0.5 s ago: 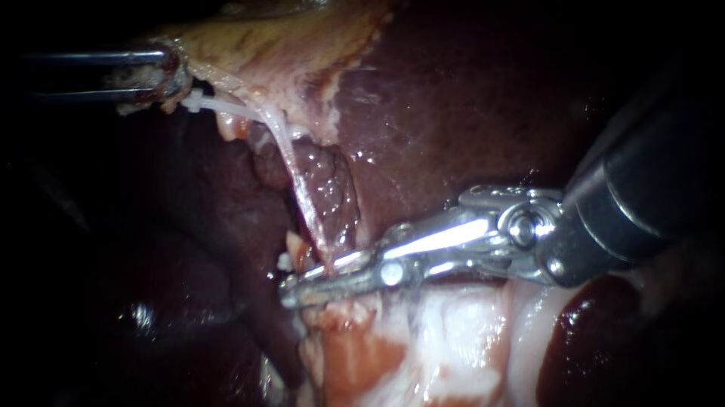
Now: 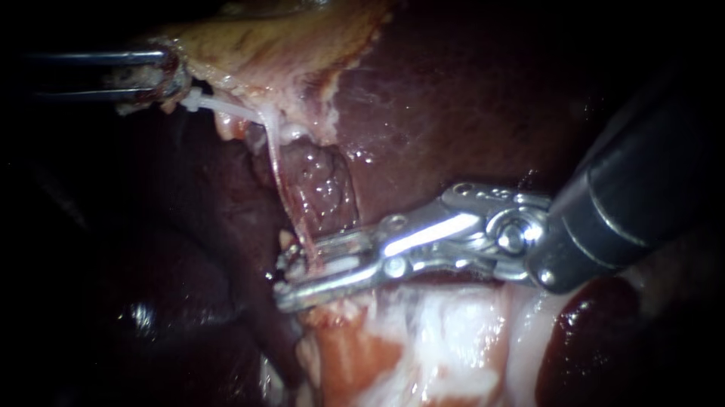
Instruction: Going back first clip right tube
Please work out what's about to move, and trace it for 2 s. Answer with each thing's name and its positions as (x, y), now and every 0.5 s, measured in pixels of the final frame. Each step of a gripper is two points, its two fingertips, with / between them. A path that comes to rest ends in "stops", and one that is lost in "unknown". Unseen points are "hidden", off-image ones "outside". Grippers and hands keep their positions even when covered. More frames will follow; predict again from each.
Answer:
yellow gallbladder: (281, 57) (281, 57) (281, 57) (303, 61) (338, 70)
thin pink tube: (287, 194) (298, 187) (297, 199) (313, 207) (339, 220)
white surgical clip: (322, 271) (334, 254) (318, 270) (328, 278) (344, 291)
white surgical clip: (223, 106) (223, 106) (223, 106) (244, 118) (282, 137)
left gripper: (176, 55)/(174, 89) (176, 55)/(174, 89) (176, 55)/(174, 89) (200, 68)/(197, 101) (246, 86)/(241, 115)
right gripper: (281, 261)/(279, 302) (340, 214)/(333, 283) (415, 197)/(410, 269) (422, 196)/(417, 270) (426, 197)/(424, 272)

